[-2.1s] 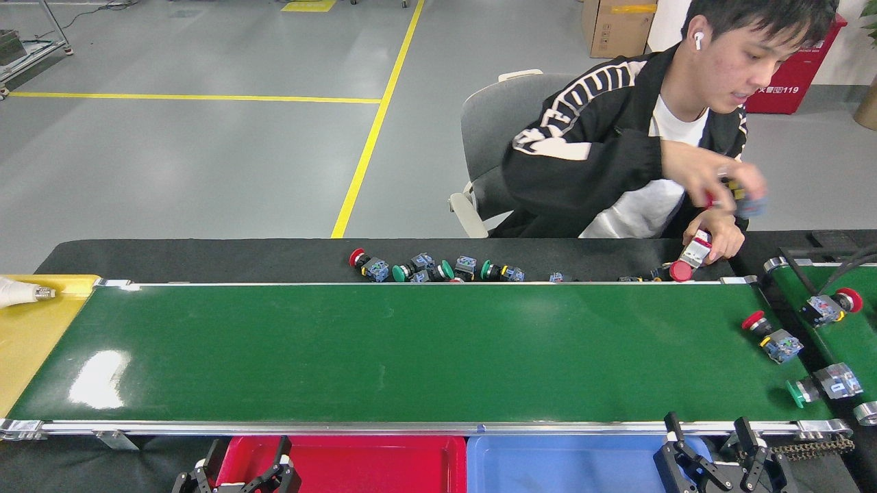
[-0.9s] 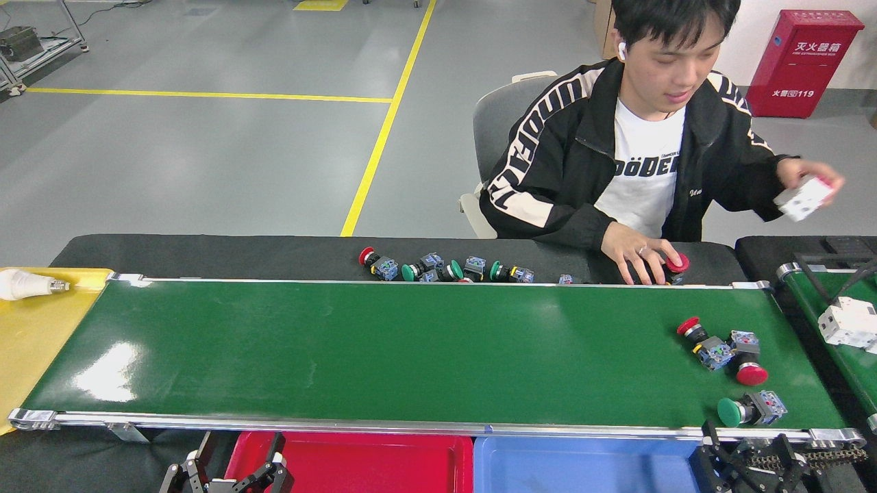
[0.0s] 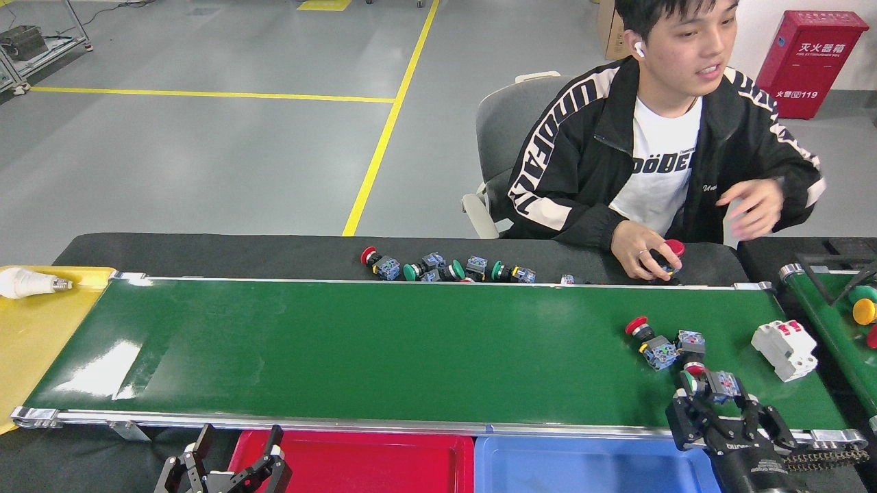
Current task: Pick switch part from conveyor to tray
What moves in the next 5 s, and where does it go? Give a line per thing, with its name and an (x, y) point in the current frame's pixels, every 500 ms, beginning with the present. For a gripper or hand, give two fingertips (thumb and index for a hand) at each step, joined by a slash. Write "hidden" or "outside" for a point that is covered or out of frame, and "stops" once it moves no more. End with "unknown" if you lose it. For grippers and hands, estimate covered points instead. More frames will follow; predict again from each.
green push-button switch: (710, 386) (473, 446) (432, 471) (424, 475) (426, 474) (429, 474) (429, 474) (420, 474) stops
red push-button switch: (692, 356) (664, 357) (633, 356) (599, 356) (571, 355) (548, 355) (526, 353) (436, 435) hidden hidden hidden
red push-button switch: (652, 344) (624, 344) (593, 343) (560, 341) (534, 341) (509, 340) (478, 337) (441, 336) (403, 336) (378, 335) (351, 371)
white circuit breaker: (785, 349) (758, 351) (728, 349) (692, 348) (665, 349) (637, 350) (602, 348) (565, 344) (525, 342) (492, 342) (466, 341)
white circuit breaker: hidden hidden hidden (866, 315) (859, 322) (847, 331) (821, 336) (767, 341) (724, 337) (690, 336) (664, 337)
red push-button switch: (873, 337) (859, 340) (805, 349) (739, 353) (708, 354) (681, 355) (645, 353) (606, 349) (566, 347) (532, 345) (506, 345)
yellow push-button switch: (866, 312) (857, 318) (845, 326) (793, 364) (762, 373) (735, 374) (700, 372) (658, 366) (618, 362) (584, 360) (559, 359)
green push-button switch: (865, 296) (862, 303) (857, 306) (840, 315) (805, 318) (767, 308) (735, 311) (698, 304) (658, 300) (626, 298) (602, 299)
red push-button switch: (667, 256) (659, 253) hidden hidden hidden hidden hidden (861, 330) (809, 325) (730, 327) (699, 327)
yellow push-button switch: hidden hidden hidden hidden hidden hidden hidden hidden (851, 331) (775, 332) (728, 337)
red push-button switch: hidden hidden hidden hidden hidden hidden (592, 279) (571, 275) (616, 259) (792, 268) (849, 302)
green push-button switch: (514, 273) (516, 272) (532, 268) (557, 270) (529, 275) (534, 275) (547, 272) (545, 270) (592, 266) hidden hidden
hand on the left: (677, 262)/(667, 278) (591, 259)/(575, 266) (601, 275)/(572, 280) (606, 280)/(583, 282) (598, 281)/(569, 283) (600, 281)/(572, 283) (605, 279)/(581, 283) (574, 268)/(555, 277) (618, 267)/(603, 278) (795, 238)/(799, 253) (717, 248)/(715, 262)
hand on the right: (721, 201)/(730, 215) (663, 244)/(659, 271) outside outside outside (867, 238)/(876, 233) (863, 238)/(876, 233) (865, 226)/(876, 241) (861, 223)/(855, 244) stops
robot's left gripper: (217, 427)/(279, 429) (211, 427)/(274, 430) (207, 429)/(270, 430) (204, 429)/(267, 430) (204, 428)/(267, 429) (204, 427)/(268, 428) (206, 427)/(269, 428) (299, 367)/(355, 390) (362, 333)/(409, 357) (365, 327)/(405, 345) (383, 329)/(385, 330)
robot's right gripper: (724, 380)/(692, 377) (487, 426)/(447, 465) (457, 429)/(414, 474) (699, 404)/(641, 409) (680, 399)/(622, 396) (561, 362)/(530, 361) (535, 355)/(529, 355) (469, 435)/(425, 480) (517, 405)/(470, 434) (667, 407)/(614, 405) (583, 362)/(532, 361)

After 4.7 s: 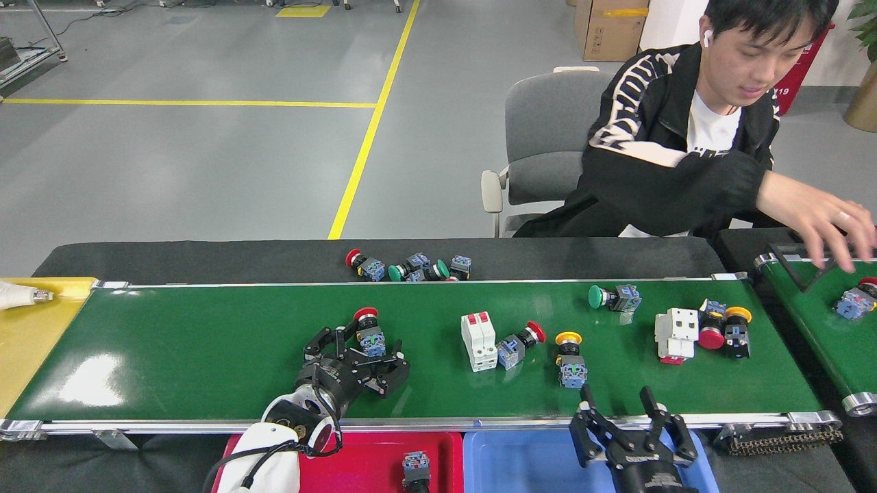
red push-button switch: (370, 334) (340, 394) (332, 454) (343, 490) stops
white circuit breaker: (480, 341) (457, 341) (431, 342) (401, 342) (367, 342) (335, 339) (319, 333) (300, 322) (284, 316) (281, 336) (311, 382)
white circuit breaker: (677, 336) (656, 338) (630, 340) (600, 342) (566, 341) (530, 340) (501, 339) (470, 337) (439, 337) (410, 337) (383, 338)
red push-button switch: (519, 344) (497, 346) (471, 347) (441, 347) (408, 347) (377, 346) (364, 341) (345, 318) (320, 305) (300, 305) (278, 305)
yellow push-button switch: (570, 359) (552, 360) (523, 389) (464, 447) (415, 476) (411, 477) (414, 475) (414, 473) (413, 473) (411, 477) (409, 480)
green push-button switch: (614, 297) (595, 300) (572, 301) (545, 301) (515, 301) (482, 300) (457, 299) (430, 299) (402, 299) (376, 299) (350, 299)
red push-button switch: (711, 325) (692, 328) (668, 331) (640, 331) (607, 331) (572, 329) (546, 329) (516, 328) (486, 327) (459, 327) (433, 327)
yellow push-button switch: (737, 333) (723, 340) (701, 344) (671, 346) (639, 345) (603, 342) (575, 342) (548, 341) (524, 364) (468, 446) (438, 491)
red push-button switch: (856, 299) (844, 304) (818, 310) (764, 310) (706, 303) (672, 301) (648, 301) (619, 300) (590, 299) (564, 299) (539, 300)
green push-button switch: hidden hidden (869, 360) (827, 371) (761, 377) (724, 374) (696, 374) (664, 373) (631, 372) (601, 373) (573, 374)
green push-button switch: (410, 274) (440, 274) (531, 268) (626, 262) hidden (840, 355) (801, 371) (766, 374) (732, 372) (704, 373) (676, 374)
green push-button switch: (434, 270) (471, 269) (549, 261) (623, 252) hidden (852, 305) (820, 329) (775, 348) (739, 350) (711, 352) (685, 353)
red push-button switch: (459, 268) (485, 269) (561, 261) (641, 249) hidden (867, 326) (853, 321) (842, 320) (808, 341) (773, 357) (747, 359)
red push-button switch: (364, 264) (372, 263) (375, 263) (377, 263) (376, 263) (382, 266) (629, 228) hidden (858, 314) (845, 317) (810, 327)
hand on the left: (852, 240)/(872, 255) (632, 254)/(617, 267) (572, 257)/(546, 267) (647, 251)/(632, 259) outside (455, 236)/(425, 239) (644, 235)/(650, 214) (834, 226)/(850, 215) (769, 215)/(779, 232) (686, 218)/(693, 234) (668, 230)/(673, 239)
hand on the right: (852, 223)/(856, 246) (858, 225)/(862, 247) (861, 225)/(866, 248) (859, 223)/(870, 238) (850, 224)/(869, 234) (839, 224)/(861, 246) (817, 239)/(866, 247) (807, 244)/(867, 245) (745, 220)/(783, 230) (690, 216)/(702, 231) (681, 225)/(689, 238)
robot's left gripper: (379, 330)/(389, 334) (371, 341)/(374, 342) (302, 437)/(348, 475) (186, 438)/(248, 442) (221, 395)/(282, 400) (263, 363)/(320, 368) (282, 348)/(336, 355) (292, 320)/(344, 324) (278, 311)/(305, 311) (280, 321)/(285, 321) (301, 384)/(307, 386)
robot's right gripper: (641, 390)/(587, 389) (570, 364)/(539, 363) (540, 352)/(539, 352) (473, 458)/outside (536, 395)/(488, 420) (696, 422)/(637, 417) (617, 368)/(560, 366) (568, 341)/(548, 340) (531, 345)/(528, 345) (458, 444)/(414, 486) (561, 393)/(512, 414)

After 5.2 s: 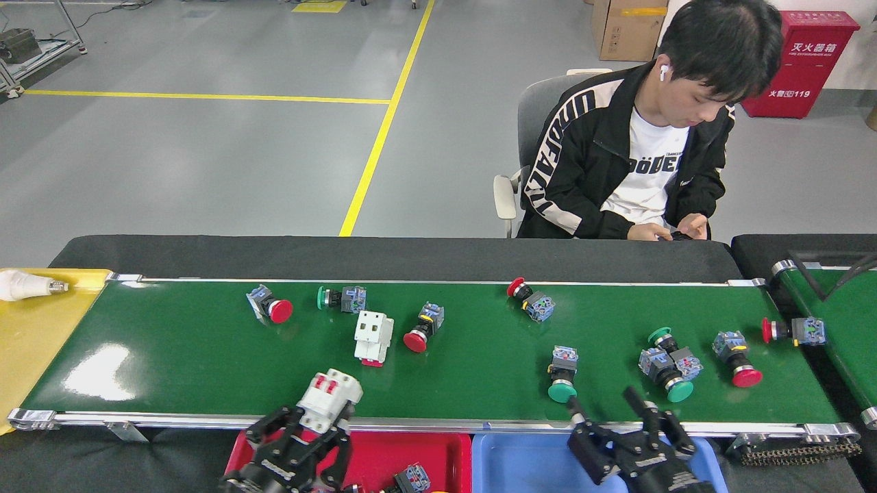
white circuit breaker: (327, 400) (522, 473) (538, 478) (542, 478) (541, 478) (540, 476) (539, 477) (539, 478) (541, 478) (545, 478) (559, 474)
white circuit breaker: (373, 338) (335, 340) (313, 337) (291, 334) (260, 330) (223, 330) (214, 329) (208, 393) (416, 450) (522, 474) (511, 477)
red push-button switch: (269, 305) (233, 308) (216, 304) (199, 299) (171, 297) (140, 299) (116, 297) (81, 297) (43, 323) stops
green push-button switch: (341, 299) (306, 300) (287, 297) (269, 293) (242, 293) (211, 295) (185, 294) (159, 294) (136, 292) (111, 289) (69, 300)
red push-button switch: (423, 327) (388, 329) (366, 326) (346, 325) (318, 323) (285, 324) (260, 322) (239, 327) (214, 326) (186, 325) (157, 323)
red push-button switch: (530, 300) (495, 299) (476, 300) (456, 299) (428, 299) (396, 299) (370, 297) (342, 297) (318, 296) (291, 296) (262, 295)
green push-button switch: (563, 374) (524, 373) (499, 374) (475, 374) (443, 371) (407, 371) (376, 370) (346, 371) (317, 368) (286, 367) (254, 366)
green push-button switch: (666, 374) (627, 371) (602, 375) (574, 371) (554, 354) (461, 410) (362, 489) stops
green push-button switch: (676, 353) (636, 351) (614, 353) (592, 353) (563, 332) (528, 332) (498, 331) (471, 331) (443, 330) (412, 329) (381, 329)
red push-button switch: (737, 359) (698, 355) (676, 359) (654, 363) (621, 360) (585, 358) (553, 357) (525, 357) (495, 356) (463, 355) (430, 354)
red push-button switch: (793, 331) (761, 344) (740, 350) (720, 354) (687, 353) (651, 350) (619, 349) (590, 349) (562, 349) (531, 347) (509, 330)
hand on the left: (666, 230)/(671, 240) (666, 226)/(668, 236) (685, 231)/(686, 241) (695, 237)/(693, 245) (697, 237)/(696, 245) (690, 235)/(689, 243) (692, 236)/(689, 244) (692, 236)/(691, 244) (693, 236)/(691, 244) (692, 237)/(689, 245) (686, 234)/(685, 244)
hand on the right: (681, 226)/(692, 238) (677, 221)/(684, 234) (690, 225)/(700, 238) stops
robot's left gripper: (353, 404)/(359, 407) (507, 442)/outside (310, 391)/(364, 415) (200, 426)/(263, 426) (201, 348)/(258, 344) (213, 319)/(250, 316) (225, 315)/(228, 314) (219, 379)/(223, 380) (436, 437)/(441, 443) (521, 463)/outside (474, 429)/(516, 486)
robot's right gripper: (641, 396)/(587, 401) (708, 437)/(649, 437) (683, 416)/(623, 415) (608, 376)/(566, 377) (569, 359)/(557, 361) (502, 385)/(481, 396) (442, 432)/(395, 476) (669, 396)/(610, 396) (667, 383)/(609, 385) (564, 344)/(517, 350) (528, 342)/(517, 345)

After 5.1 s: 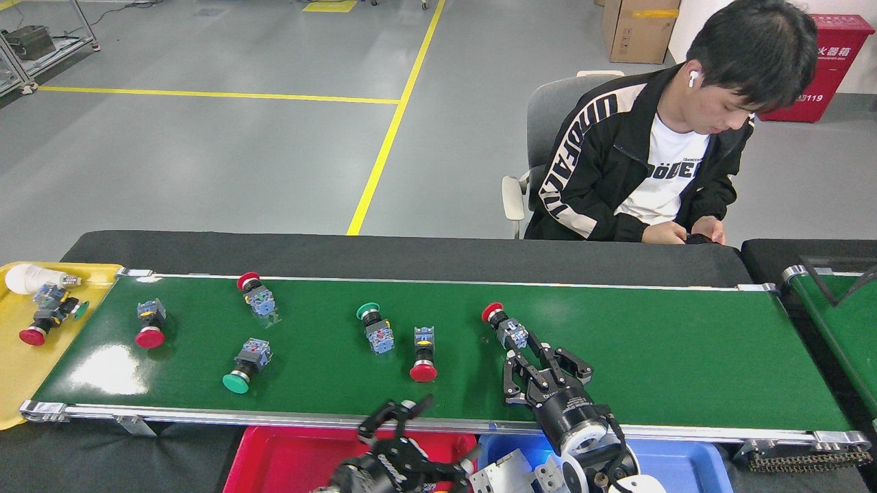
white circuit breaker: (562, 472) (568, 468) (568, 468) (566, 467) (564, 467) (564, 467) (568, 469) (568, 469) (552, 466) (504, 455) (487, 451)
white circuit breaker: (503, 477) (503, 475) (504, 474) (501, 474) (500, 474) (499, 473) (502, 474) (503, 475) (489, 473) (446, 471) (430, 471)
red push-button switch: (42, 323) (41, 323) (39, 324) (33, 327) (31, 327) (32, 327) (33, 327) (28, 326) (14, 330) hidden hidden
yellow push-button switch: (415, 479) (415, 479) (412, 479) (408, 480) (407, 479) (406, 480) (410, 481) (410, 481) (396, 483) (356, 488) (340, 490)
green push-button switch: (60, 303) (59, 299) (64, 307) (59, 318) (55, 322) (55, 323) (54, 323) (44, 322) (27, 329) hidden hidden
red push-button switch: (151, 323) (124, 323) (93, 323) (59, 331) (52, 339) (50, 344) (49, 343) (44, 341) (36, 349) hidden hidden
red push-button switch: (256, 294) (232, 294) (204, 293) (173, 294) (143, 294) (119, 294) (96, 295) (74, 304) (59, 308) hidden hidden
green push-button switch: (248, 366) (219, 364) (187, 363) (155, 366) (122, 365) (93, 364) (66, 363) (36, 367) (11, 392) hidden hidden
green push-button switch: (375, 329) (348, 327) (318, 326) (285, 327) (255, 327) (241, 333) (272, 397) (342, 464) (320, 478) (298, 486) (280, 490)
red push-button switch: (423, 353) (395, 353) (363, 352) (331, 350) (309, 333) (288, 319) (263, 325) (233, 325) (182, 336) (72, 380) (14, 396)
red push-button switch: (506, 326) (493, 342) (374, 466) (366, 467) (364, 466) (364, 466) (367, 467) (368, 469) (352, 472) (305, 485) (282, 489)
hand on the left: (685, 233)/(684, 244) (688, 233)/(682, 243) (679, 230)/(662, 243) (634, 241)/(623, 245) outside outside (535, 237)/(527, 242) (527, 235)/(518, 242) (464, 235)/(454, 242) (387, 238)/(377, 246) (345, 239)/(341, 244)
hand on the right: (695, 227)/(708, 240) (707, 221)/(727, 234) (775, 193)/(818, 214) (841, 244)/(871, 252) (802, 245)/(848, 243) (749, 224)/(768, 212) (608, 230)/(617, 246) (601, 230)/(607, 252) (532, 236)/(539, 240) (439, 231)/(443, 237) (414, 233)/(418, 240)
robot's left gripper: (436, 406)/(481, 452) (202, 411)/(260, 409) (175, 410)/(238, 403) (229, 370)/(288, 370) (231, 330)/(284, 328) (242, 321)/(246, 321) (316, 418)/(321, 420) (330, 450)/outside (174, 385)/(235, 389) (21, 400)/(91, 383) outside/(6, 388)
robot's right gripper: (527, 339)/(516, 342) (525, 356)/(512, 361) (433, 423)/(387, 471) (660, 363)/(605, 365) (761, 440)/(697, 436) (759, 439)/(695, 436) (759, 440)/(695, 437) (761, 447)/(696, 444) (759, 442)/(695, 439) (665, 409)/(609, 422) (656, 411)/(602, 427)

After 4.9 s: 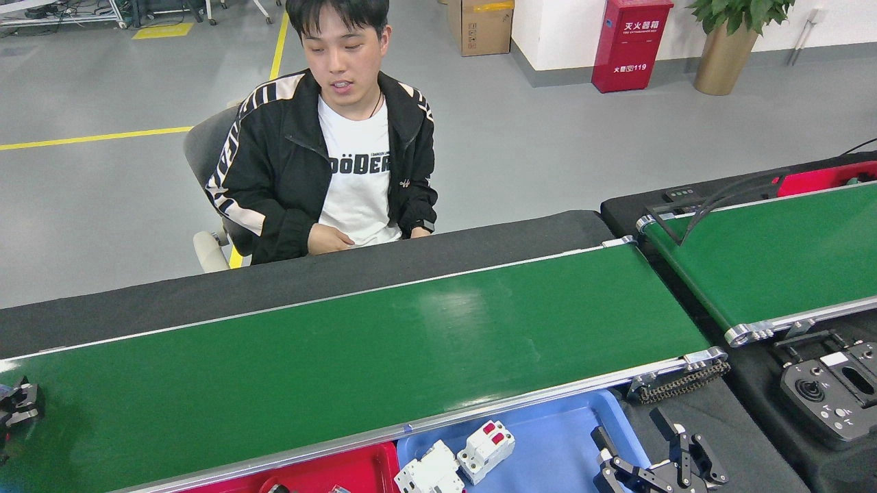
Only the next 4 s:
white circuit breaker: (485, 451) (498, 451) (552, 464) (568, 469) (577, 473) (580, 474) (581, 474) (586, 477) (589, 478)
white circuit breaker: (429, 471) (440, 470) (488, 473) (503, 475) (512, 476) (514, 477) (515, 477) stops
red push-button switch: hidden hidden (12, 331) (19, 327) (35, 325) (33, 325) (135, 293) (506, 223) (630, 274)
yellow push-button switch: (338, 490) (349, 489) (396, 483) (410, 481) (419, 481) (421, 481) (422, 481) stops
green push-button switch: hidden hidden (25, 330) (36, 323) (49, 317) (48, 317) (142, 287) (496, 229) (636, 277)
red push-button switch: hidden hidden (33, 351) (44, 344) (56, 340) (57, 342) (152, 304) (517, 224) (650, 282)
red push-button switch: hidden hidden (56, 311) (68, 304) (73, 304) (72, 305) (163, 279) (507, 219) (652, 259)
green push-button switch: hidden hidden (10, 393) (15, 385) (24, 376) (25, 375) (30, 372) (38, 366) (44, 363)
green push-button switch: (278, 490) (290, 487) (323, 477) (335, 474) (342, 472) (344, 471) (346, 471) (350, 469) (354, 468)
red push-button switch: (11, 397) (39, 393) (253, 451) (281, 459) (275, 460) (274, 460) (278, 457) (283, 454) (288, 451)
red push-button switch: (281, 489) (292, 486) (351, 472) (368, 467) (376, 467) (378, 467) (381, 467) stops
hand on the left: (352, 242)/(343, 251) (303, 218)/(328, 200) (356, 222)/(348, 210) (166, 236)/(145, 234) (92, 309)/(37, 313) (77, 323)/(17, 335) (170, 296)/(120, 301) (521, 226)/(503, 240) (660, 273)/(652, 290)
robot's left gripper: outside/(6, 389) (59, 373)/(65, 372) (305, 424)/(315, 431) (299, 426)/(343, 470) (185, 413)/(247, 426) (181, 449)/(246, 453) (196, 447)/(259, 453) (210, 442)/(272, 449) (235, 427)/(296, 436)
robot's right gripper: (656, 411)/(602, 427) (655, 414)/(601, 431) (727, 418)/(667, 422) (734, 420)/(675, 422) (730, 420)/(674, 420) (733, 445)/(675, 444) (812, 444)/(747, 434) (819, 438)/(749, 423) (854, 482)/(780, 460)

